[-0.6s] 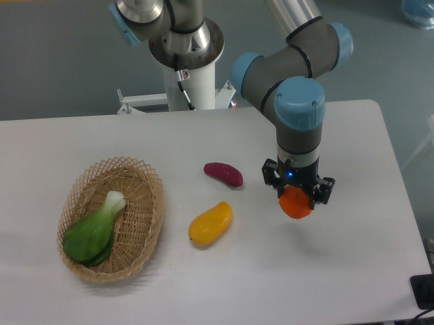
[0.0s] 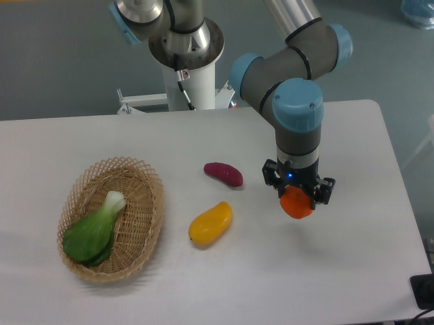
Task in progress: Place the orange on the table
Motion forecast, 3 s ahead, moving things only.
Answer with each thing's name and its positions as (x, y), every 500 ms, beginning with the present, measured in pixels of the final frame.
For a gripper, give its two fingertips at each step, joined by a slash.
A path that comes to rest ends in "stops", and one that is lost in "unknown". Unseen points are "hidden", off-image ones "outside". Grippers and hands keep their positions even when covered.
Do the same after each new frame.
orange: (296, 202) (286, 198) (290, 186) (294, 175) (298, 163) hidden hidden
gripper: (313, 206)/(283, 195) (301, 201)/(273, 191) (289, 196)/(263, 184) (290, 197)/(264, 184) (293, 201)/(261, 186) (297, 209)/(259, 199) (319, 215)/(279, 204)

